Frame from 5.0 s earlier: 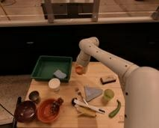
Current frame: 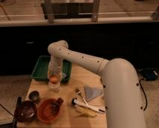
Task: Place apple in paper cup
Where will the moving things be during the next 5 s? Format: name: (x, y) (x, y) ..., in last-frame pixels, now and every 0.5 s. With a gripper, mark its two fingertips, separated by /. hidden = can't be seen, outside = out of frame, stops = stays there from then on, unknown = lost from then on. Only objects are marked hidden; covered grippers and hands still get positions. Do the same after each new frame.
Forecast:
red apple: (54, 79) (55, 79) (55, 79) (55, 79) (56, 79) (56, 79) (57, 79) (57, 79) (58, 79) (58, 79) (60, 80)
white paper cup: (54, 85) (55, 85) (55, 85) (55, 85) (56, 84) (56, 84) (57, 84) (57, 84) (57, 84) (58, 84) (59, 85)
robot's right gripper: (54, 80)/(52, 80) (54, 80)/(53, 80) (55, 80)/(53, 80) (55, 80)/(53, 80) (56, 80)/(54, 80) (59, 81)/(52, 79) (61, 82)/(51, 78) (59, 81)/(54, 79) (61, 81)/(54, 79) (60, 80)/(57, 79) (61, 81)/(56, 79)

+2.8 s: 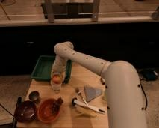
red apple: (57, 79) (57, 79) (58, 79) (58, 79) (59, 80) (59, 80) (58, 79) (58, 80) (55, 82) (54, 86) (53, 86)
white paper cup: (56, 84) (57, 84) (57, 84) (57, 84) (58, 85) (58, 85) (58, 85) (57, 85) (54, 84) (54, 86) (53, 85)
robot's right gripper: (60, 81)/(52, 79) (60, 81)/(53, 79) (61, 82)/(53, 78) (60, 81)/(56, 79) (61, 81)/(56, 79) (60, 80)/(57, 79) (63, 82)/(53, 78) (66, 82)/(50, 77) stops

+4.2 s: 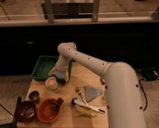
red apple: (52, 84) (54, 87) (53, 86) (55, 86) stops

